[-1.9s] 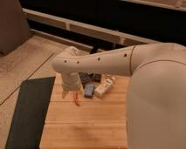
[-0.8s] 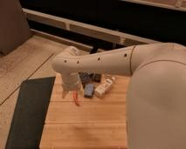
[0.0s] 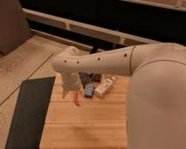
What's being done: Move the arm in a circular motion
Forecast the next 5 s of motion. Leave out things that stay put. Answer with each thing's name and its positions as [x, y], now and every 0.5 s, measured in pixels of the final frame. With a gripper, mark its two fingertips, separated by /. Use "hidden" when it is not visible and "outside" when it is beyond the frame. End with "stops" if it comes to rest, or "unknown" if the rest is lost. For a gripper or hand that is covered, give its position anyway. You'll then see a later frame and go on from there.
robot's right gripper: [65, 98]/[83, 96] [73, 88]/[90, 88] [85, 70]/[101, 71] [86, 70]/[102, 70] [95, 64]/[110, 64] [85, 59]/[99, 58] [72, 65]/[85, 62] [70, 71]/[85, 67] [82, 74]/[98, 72] [97, 67]/[113, 67] [91, 62]/[106, 61]

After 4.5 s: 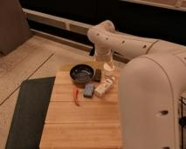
robot's right gripper: [97, 67]/[113, 67] [91, 62]/[106, 61] [76, 64]/[90, 61] [64, 69]/[79, 65] [72, 76]/[87, 74] [90, 72]/[106, 72] [95, 63]/[111, 62] [82, 61]/[96, 58] [65, 68]/[79, 63] [66, 79]/[81, 74] [87, 77]/[103, 74]

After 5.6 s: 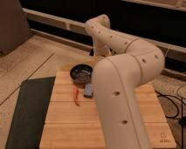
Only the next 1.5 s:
robot's right gripper: [94, 64]/[109, 62] [77, 64]/[91, 60] [62, 70]/[76, 64] [65, 81]/[80, 74]

